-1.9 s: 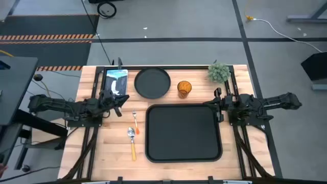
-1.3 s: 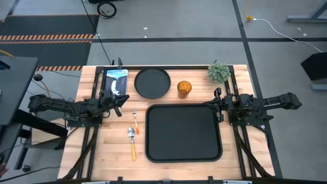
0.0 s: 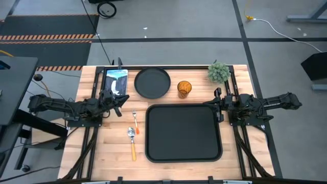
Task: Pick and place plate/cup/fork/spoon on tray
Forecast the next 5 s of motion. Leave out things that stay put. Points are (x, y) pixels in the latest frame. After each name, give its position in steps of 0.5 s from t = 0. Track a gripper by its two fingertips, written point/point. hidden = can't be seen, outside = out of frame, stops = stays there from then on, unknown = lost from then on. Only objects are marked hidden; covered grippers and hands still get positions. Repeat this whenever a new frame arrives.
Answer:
amber plastic cup: (184, 89) (184, 89) (184, 89) (184, 89) (184, 89) (184, 89) (184, 89) (184, 89) (184, 89) (184, 90) (190, 99)
robot's right gripper: (203, 103)/(203, 103) (203, 103)/(203, 103) (205, 100)/(205, 99) (209, 80)/(209, 80) (200, 76)/(201, 76) (188, 77)/(188, 77) (185, 79)/(187, 75) (185, 83)/(186, 79) (185, 86)/(186, 83) (186, 86)/(186, 85) (186, 78)/(186, 78)

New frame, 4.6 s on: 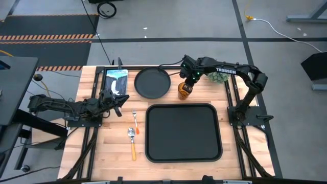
amber plastic cup: (184, 90) (191, 101) (198, 112) (208, 111) (209, 111) (209, 111) (209, 112) (210, 111) stops
robot's right gripper: (186, 85)/(186, 85) (187, 84)/(187, 84) (199, 105)/(199, 105) (212, 105)/(212, 105) (213, 104)/(213, 104) (213, 105)/(213, 105) (212, 106)/(212, 106) (212, 105)/(212, 105) (213, 103)/(213, 103) stops

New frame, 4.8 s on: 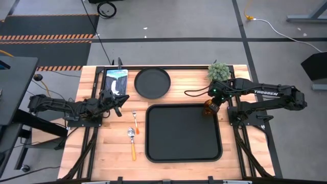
round black plate: (152, 83) (152, 83) (152, 83) (152, 83) (152, 83) (152, 83) (153, 84) (155, 86) (155, 85) (153, 83) (159, 102)
robot's right gripper: (212, 103)/(213, 101) (211, 105)/(212, 102) (206, 92)/(208, 88) (183, 90)/(185, 86) (172, 83)/(175, 81) (168, 81)/(171, 79) (167, 84)/(169, 82) (167, 81)/(167, 81) (167, 76)/(167, 75) (161, 67)/(161, 67) (162, 85)/(162, 85)

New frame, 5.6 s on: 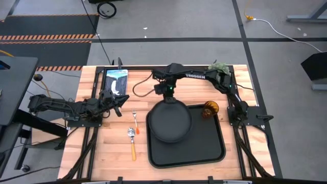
round black plate: (170, 121) (180, 131) (186, 136) (193, 139) (196, 141) (196, 141) (196, 141) (196, 141) (194, 139) stops
robot's right gripper: (165, 103)/(165, 103) (171, 114)/(171, 114) (177, 118)/(177, 118) (185, 122)/(185, 122) (186, 123)/(186, 123) (186, 121)/(185, 119) (169, 115)/(168, 111) (160, 112)/(159, 109) (161, 106)/(161, 103) (161, 101)/(161, 98) (168, 94)/(168, 93)

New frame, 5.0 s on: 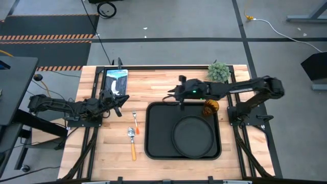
robot's left gripper: (129, 96)/(129, 96) (129, 95)/(129, 96) (131, 107)/(131, 107) (138, 103)/(138, 103) (143, 111)/(143, 111) (140, 114)/(142, 115) (134, 118)/(139, 119) (134, 118)/(138, 119) (133, 117)/(136, 118) (127, 113)/(129, 115) (129, 117)/(130, 117)
robot's right gripper: (168, 94)/(168, 93) (183, 99)/(183, 98) (193, 104)/(193, 103) (200, 106)/(200, 105) (203, 111)/(203, 110) stops

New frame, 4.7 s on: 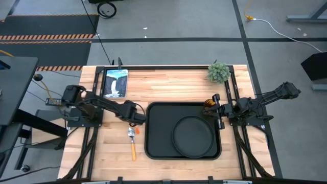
fork with orange handle: (136, 122) (136, 122) (136, 122) (136, 122) (135, 122) (143, 126) (153, 130) (162, 134) (163, 135) (162, 134) (161, 133)
robot's left gripper: (124, 114)/(124, 114) (131, 118)/(134, 118) (133, 119)/(138, 120) (135, 120)/(137, 120) (135, 120)/(136, 120) (141, 119)/(142, 119) (156, 127)/(156, 127) (165, 131)/(165, 131) (163, 132)/(164, 132) (162, 131)/(164, 131) (157, 133)/(159, 133)

